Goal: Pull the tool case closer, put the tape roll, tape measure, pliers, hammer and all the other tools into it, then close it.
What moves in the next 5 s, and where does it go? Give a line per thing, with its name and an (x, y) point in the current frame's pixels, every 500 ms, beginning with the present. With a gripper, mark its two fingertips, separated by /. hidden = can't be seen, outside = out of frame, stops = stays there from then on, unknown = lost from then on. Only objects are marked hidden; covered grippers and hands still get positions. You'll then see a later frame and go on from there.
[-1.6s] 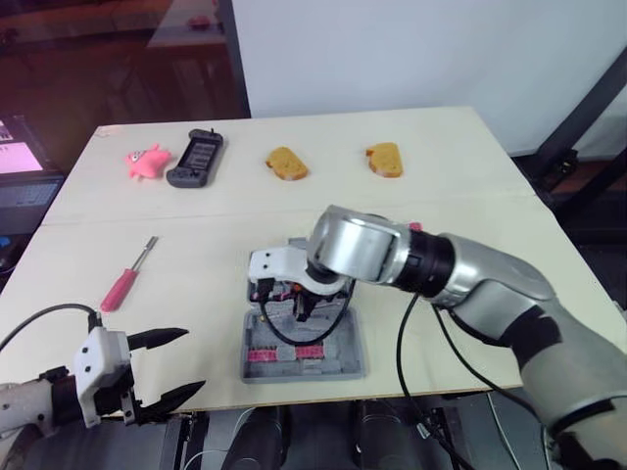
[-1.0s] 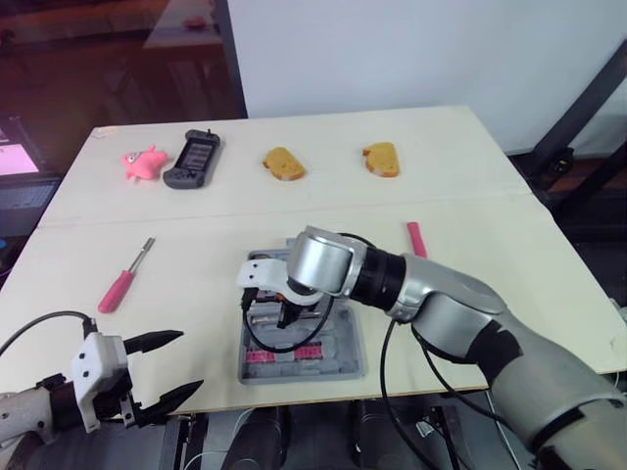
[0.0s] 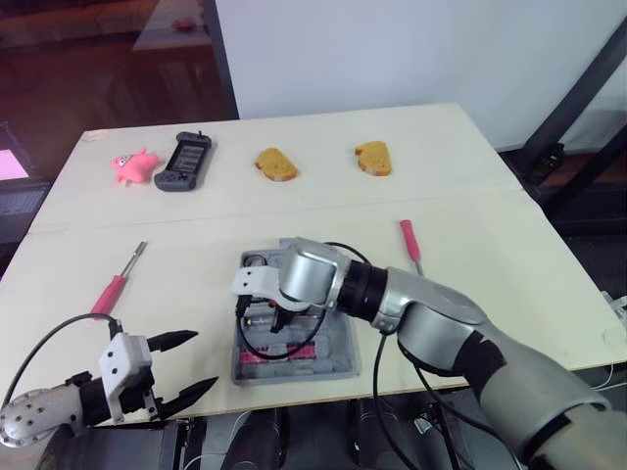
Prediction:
screwdriver with pink handle: (119, 282) (119, 282) (119, 282) (119, 281) (121, 280) (122, 280) (122, 280) (122, 280) (123, 280) (128, 278) (131, 276)
left gripper: (199, 333)/(219, 376) (200, 334)/(220, 378) (202, 336)/(221, 380) (198, 334)/(217, 379) (193, 330)/(210, 375) (189, 329)/(205, 374) (188, 325)/(206, 369) (190, 321)/(207, 364) (182, 313)/(200, 355) (129, 293)/(155, 326) (70, 298)/(104, 321)
right gripper: (273, 332)/(277, 321) (270, 329)/(274, 318) (266, 326)/(270, 315) (268, 311)/(270, 301) (265, 302)/(267, 295) (270, 308)/(272, 303) (272, 310)/(274, 305) (273, 306)/(275, 301) (295, 300)/(300, 291) (403, 290)/(422, 261) (463, 302)/(491, 274)

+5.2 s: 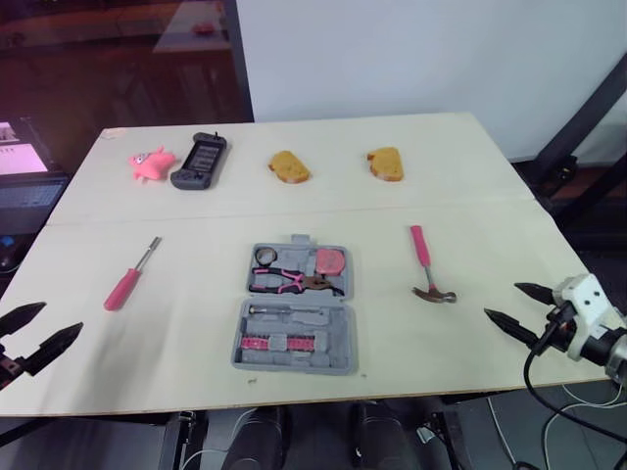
hammer with pink handle: (426, 267) (428, 268) (429, 268) (430, 268) (429, 268) (428, 267) (419, 261) (409, 254) (391, 255) (339, 288) (297, 315)
left gripper: (46, 303)/(83, 322) (117, 283)/(142, 313) (188, 264)/(200, 304) (243, 250)/(246, 298) (235, 256)/(244, 305) (226, 262)/(241, 311) (220, 260)/(235, 308) (214, 257)/(230, 304) (206, 261)/(222, 306) (187, 289)/(202, 335) (172, 313)/(187, 359)
right gripper: (483, 309)/(513, 284) (472, 311)/(506, 290) (461, 314)/(499, 295) (450, 312)/(487, 297) (436, 297)/(459, 285) (422, 281)/(431, 272) (420, 273)/(427, 265) (418, 266)/(423, 258) (407, 265)/(411, 258) (359, 295)/(362, 287) (320, 320)/(323, 311)

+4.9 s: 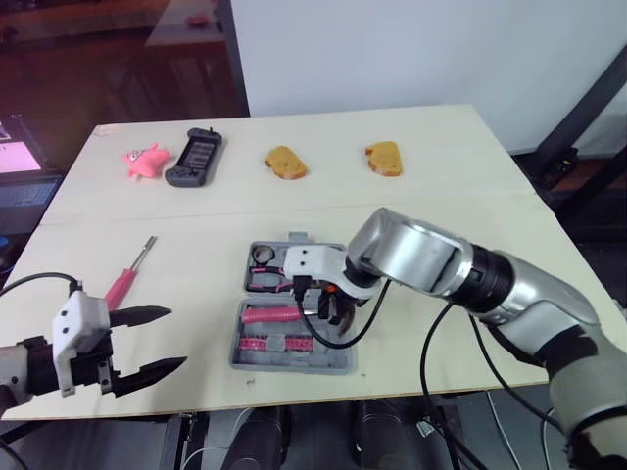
hammer with pink handle: (298, 314) (293, 320) (289, 325) (286, 327) (289, 327) (289, 327) (289, 327) (289, 327) (286, 329) (289, 329) (291, 330)
left gripper: (172, 311)/(187, 357) (170, 318)/(185, 365) (167, 324)/(183, 372) (167, 322)/(183, 370) (176, 313)/(191, 359) (185, 309)/(198, 355) (190, 315)/(202, 363) (192, 317)/(204, 368) (190, 311)/(202, 361) (180, 308)/(194, 354) (169, 305)/(186, 348)
right gripper: (320, 318)/(323, 309) (317, 326)/(320, 316) (314, 334)/(317, 323) (306, 337)/(310, 316) (287, 306)/(295, 280) (288, 314)/(290, 303) (284, 323)/(285, 317) (282, 326)/(284, 321) (279, 329)/(281, 324) (306, 308)/(308, 294) (332, 287)/(335, 263)

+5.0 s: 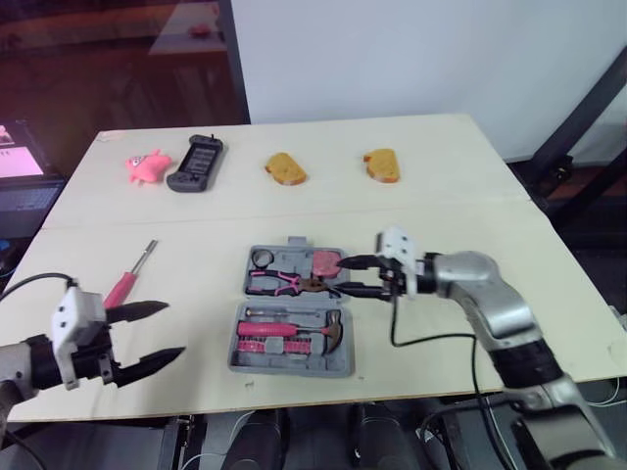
screwdriver with pink handle: (128, 279) (127, 279) (126, 280) (128, 277) (129, 275) (131, 274) (129, 274) (125, 275) (129, 273) (133, 273) (145, 291)
left gripper: (169, 305)/(186, 348) (128, 310)/(152, 347) (87, 316)/(118, 347) (58, 334)/(99, 355) (27, 368)/(80, 370) (35, 294)/(83, 301) (72, 273)/(112, 282) (114, 271)/(146, 280) (126, 270)/(143, 275) (136, 270)/(142, 273) (149, 288)/(154, 292)
right gripper: (332, 287)/(335, 263) (365, 284)/(375, 257) (398, 281)/(414, 251) (389, 276)/(399, 239) (354, 286)/(345, 239) (341, 298)/(331, 245) (338, 293)/(334, 238) (336, 284)/(338, 228) (341, 281)/(344, 229) (346, 281)/(351, 233) (348, 291)/(352, 244)

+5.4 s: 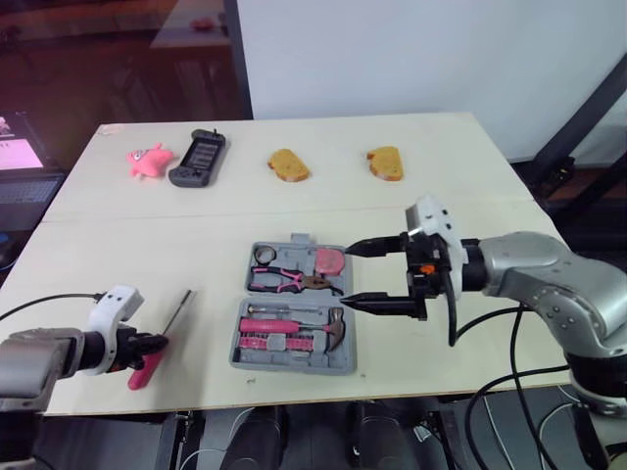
screwdriver with pink handle: (159, 342) (161, 347) (160, 349) (162, 343) (170, 316) (221, 303) (277, 327) (271, 333) (261, 332) (255, 332) (256, 339)
left gripper: (163, 338)/(168, 342) (157, 340)/(188, 349) (150, 345)/(181, 361) (162, 339)/(173, 345) (172, 314)/(178, 318) (217, 296)/(222, 308) (270, 319)/(273, 333) (265, 325)/(267, 339) (255, 325)/(255, 339) (248, 325)/(246, 339) (250, 331)/(247, 344)
right gripper: (339, 301)/(344, 252) (333, 300)/(339, 252) (332, 299)/(339, 252) (331, 300)/(338, 252) (343, 315)/(346, 264) (384, 343)/(383, 288) (400, 371)/(398, 310) (395, 374)/(393, 313) (392, 384)/(391, 323) (392, 398)/(389, 337) (393, 393)/(391, 334)

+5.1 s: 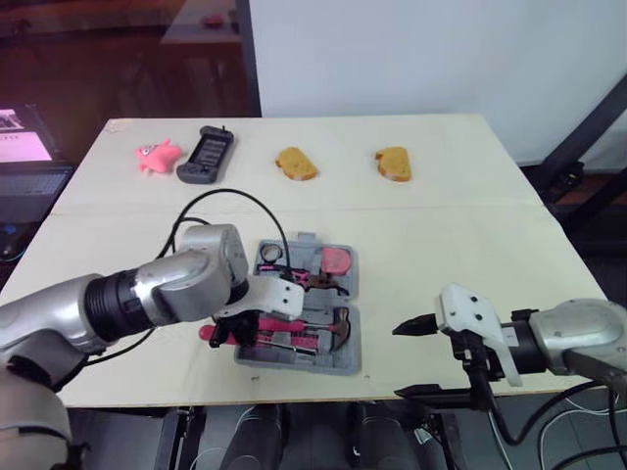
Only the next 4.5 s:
screwdriver with pink handle: (257, 341) (280, 343) (291, 352) (293, 353) (296, 354) (296, 355) stops
left gripper: (251, 332)/(247, 346) (275, 336)/(272, 350) (285, 346)/(282, 357) (290, 347)/(288, 360) (294, 348)/(292, 362) (297, 338)/(296, 359) (298, 322)/(297, 353) (297, 323)/(294, 354) (297, 333)/(295, 353) (297, 343)/(296, 353)
right gripper: (394, 392)/(392, 333) (394, 391)/(392, 332) (392, 390)/(390, 332) (392, 388)/(391, 331) (392, 386)/(391, 329) (392, 385)/(391, 327) (391, 383)/(388, 325) (387, 378)/(384, 319) (386, 375)/(385, 317) (386, 372)/(386, 314)

